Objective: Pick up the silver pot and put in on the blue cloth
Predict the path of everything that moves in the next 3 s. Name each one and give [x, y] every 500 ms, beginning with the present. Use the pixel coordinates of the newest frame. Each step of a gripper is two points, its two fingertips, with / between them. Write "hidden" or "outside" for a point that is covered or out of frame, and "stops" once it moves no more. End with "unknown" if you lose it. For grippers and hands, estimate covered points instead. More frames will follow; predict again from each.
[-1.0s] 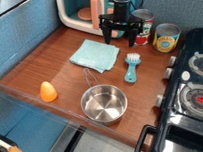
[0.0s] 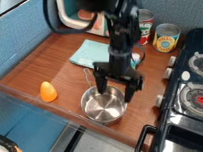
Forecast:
silver pot: [104, 103] [104, 103] [104, 103] [101, 93] [99, 80] [99, 65] [99, 49]
black robot gripper: [101, 93]/[127, 102] [101, 115]/[126, 128] [107, 121]/[119, 131] [112, 104]/[120, 111] [114, 88]/[120, 92] [113, 71]/[118, 76] [112, 55]/[115, 59]

